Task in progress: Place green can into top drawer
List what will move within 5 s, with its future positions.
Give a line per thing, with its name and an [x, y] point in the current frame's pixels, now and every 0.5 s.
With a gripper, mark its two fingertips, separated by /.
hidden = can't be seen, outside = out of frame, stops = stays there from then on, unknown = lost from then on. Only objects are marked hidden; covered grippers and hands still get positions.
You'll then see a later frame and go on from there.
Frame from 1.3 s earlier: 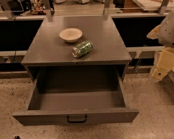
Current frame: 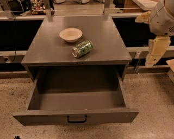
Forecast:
robot gripper with yellow fingers: [135, 21]/[148, 66] [118, 28]/[136, 66] [101, 35]/[125, 67] [86, 42]/[114, 68] [74, 48]/[102, 70] [67, 45]/[95, 66] [65, 45]/[92, 65] [70, 40]/[96, 61] [73, 41]/[94, 58] [74, 43]/[90, 56] [75, 45]/[86, 54]

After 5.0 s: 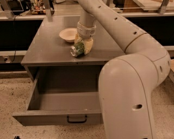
green can: [80, 48] [82, 48] [85, 49] [83, 61] [81, 73] [82, 77] [83, 81] [88, 91] [89, 94] stops
robot gripper with yellow fingers: [75, 45]/[86, 54] [77, 44]/[88, 54] [81, 45]/[91, 56] [80, 57]/[88, 68] [80, 69]/[85, 81] [82, 74]/[86, 85] [85, 79]/[86, 90] [88, 89]/[89, 99] [89, 93]/[90, 103] stops

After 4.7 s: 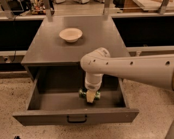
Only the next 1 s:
green can: [90, 94] [92, 94] [97, 97]
robot gripper with yellow fingers: [89, 93]/[90, 102] [90, 91]/[90, 103] [91, 88]/[88, 108]

